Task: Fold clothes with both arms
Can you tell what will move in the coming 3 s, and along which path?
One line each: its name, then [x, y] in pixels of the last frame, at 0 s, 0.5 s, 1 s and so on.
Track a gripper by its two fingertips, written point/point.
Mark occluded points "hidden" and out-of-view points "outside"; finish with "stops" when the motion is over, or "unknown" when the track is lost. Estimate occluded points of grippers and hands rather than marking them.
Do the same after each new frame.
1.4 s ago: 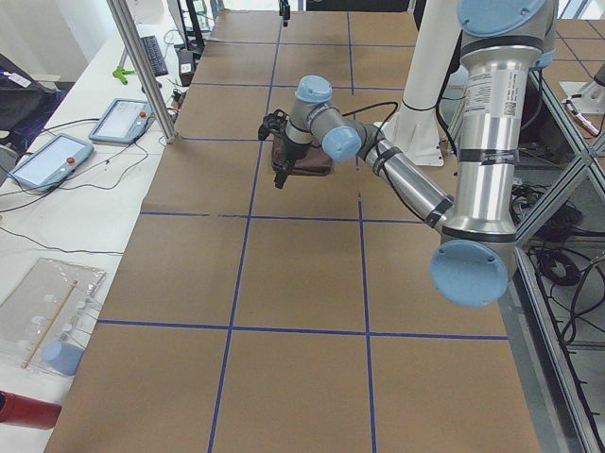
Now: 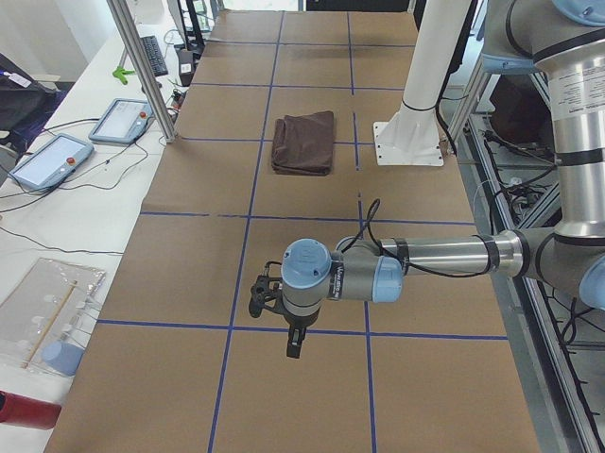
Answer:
robot's left gripper: [294, 350]/[302, 314] [302, 354]/[308, 319] [301, 345]/[307, 310] [295, 336]/[303, 301] stops

